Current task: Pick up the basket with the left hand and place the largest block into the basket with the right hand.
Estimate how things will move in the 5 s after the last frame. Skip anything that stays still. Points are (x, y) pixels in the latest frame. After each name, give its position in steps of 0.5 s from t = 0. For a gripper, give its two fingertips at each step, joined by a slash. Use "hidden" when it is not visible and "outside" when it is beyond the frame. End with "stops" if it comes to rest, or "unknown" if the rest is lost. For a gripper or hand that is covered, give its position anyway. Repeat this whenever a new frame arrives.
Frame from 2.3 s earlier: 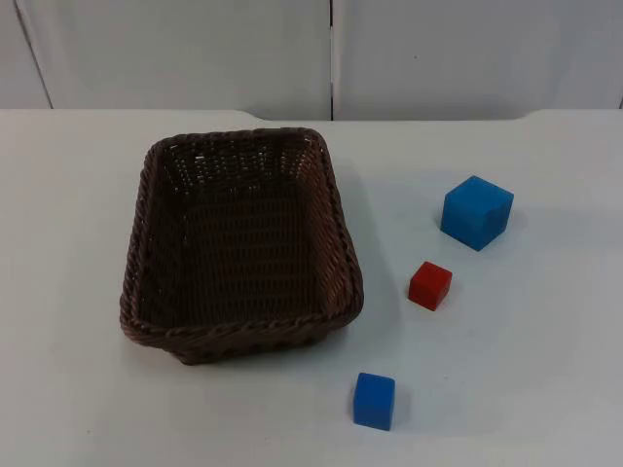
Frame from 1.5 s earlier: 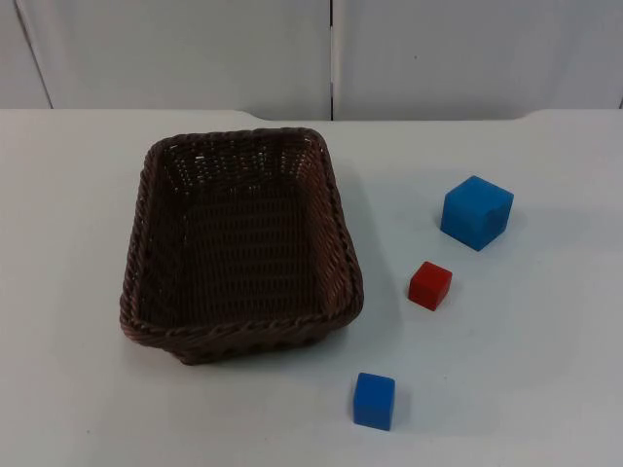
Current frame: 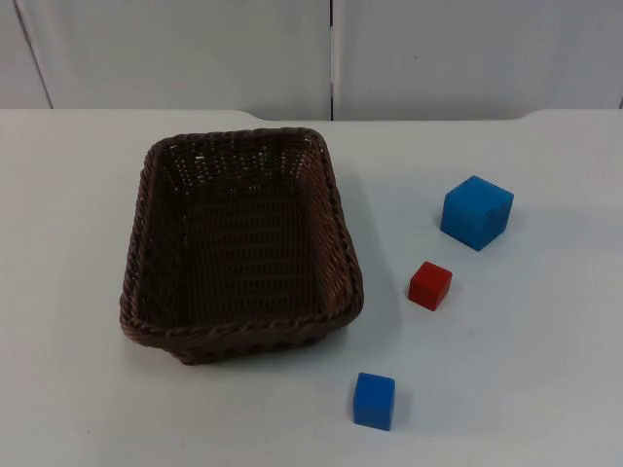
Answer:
robot's left gripper: outside outside outside outside outside outside/(24, 89) (52, 115)/(151, 97) (96, 207)/(183, 190) (128, 232)/(205, 214) (131, 267)/(205, 250) (151, 273)/(185, 266)

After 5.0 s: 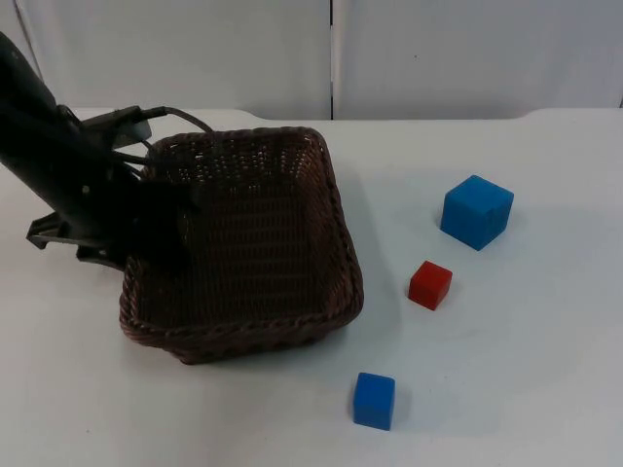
brown wicker basket: (241, 243) (235, 216) (227, 137) (215, 172) (200, 252) (194, 271) (191, 274) stops
robot's left gripper: (151, 273)/(185, 266) (166, 246)/(177, 243) (157, 145)/(169, 141) (148, 173)/(161, 169) (115, 281)/(128, 277) (108, 283)/(122, 279) stops

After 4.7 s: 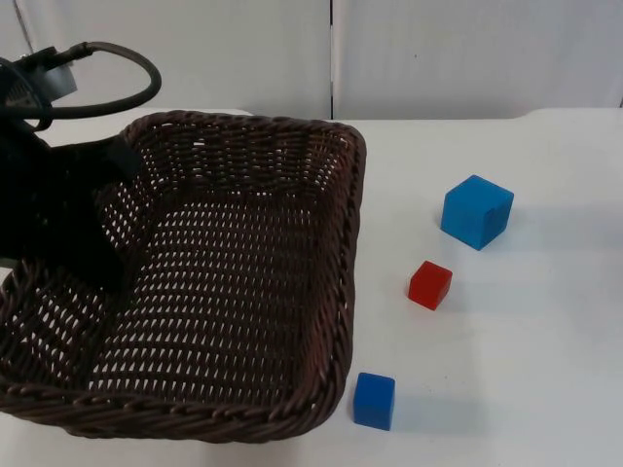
large blue cube: (477, 212) (477, 212) (477, 212) (477, 212) (477, 212) (477, 212) (476, 212) (475, 213) (500, 147) (546, 43) (568, 2)
robot's right gripper: outside outside outside outside (485, 180)/(542, 149) (454, 210)/(506, 181) (439, 224)/(492, 198) (443, 229)/(487, 210) (466, 179)/(498, 166) (528, 38)/(565, 25) outside

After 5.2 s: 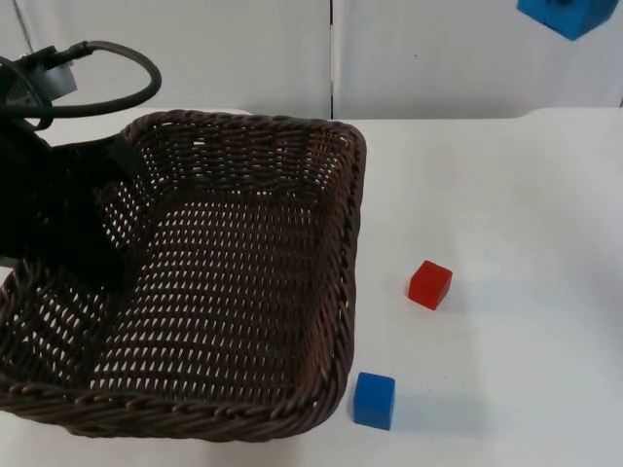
large blue cube: (569, 2) (530, 0) (418, 13) (311, 40) (289, 110) (279, 175) (277, 197) (274, 220) stops
robot's right gripper: outside outside outside (279, 26)/(321, 17) (257, 112)/(298, 102) (245, 176)/(285, 164) (236, 180)/(292, 158) (245, 0)/outside outside outside outside

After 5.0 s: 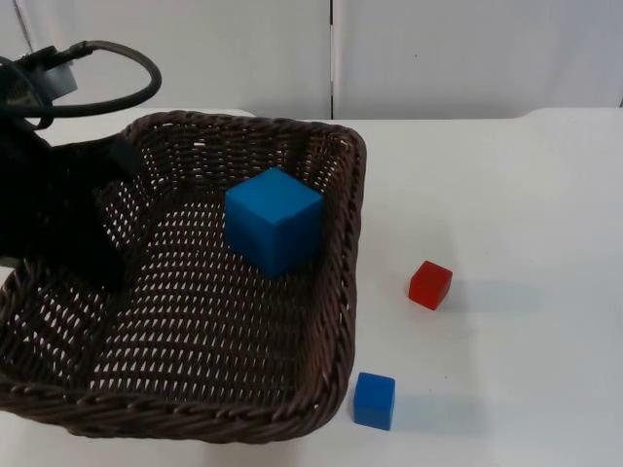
brown wicker basket: (191, 276) (192, 258) (216, 223) (254, 221) (261, 233) stops
large blue cube: (274, 221) (273, 207) (285, 182) (303, 187) (307, 201) stops
robot's left gripper: (109, 285)/(122, 281) (109, 269)/(122, 266) (154, 236)/(166, 232) (194, 242)/(203, 239) (192, 250)/(217, 240) (173, 229)/(241, 200) (177, 235)/(245, 205) (149, 218)/(222, 188) (112, 225)/(194, 193) (109, 127)/(205, 94) outside
robot's right gripper: outside (424, 4)/outside outside outside outside outside outside outside outside outside outside

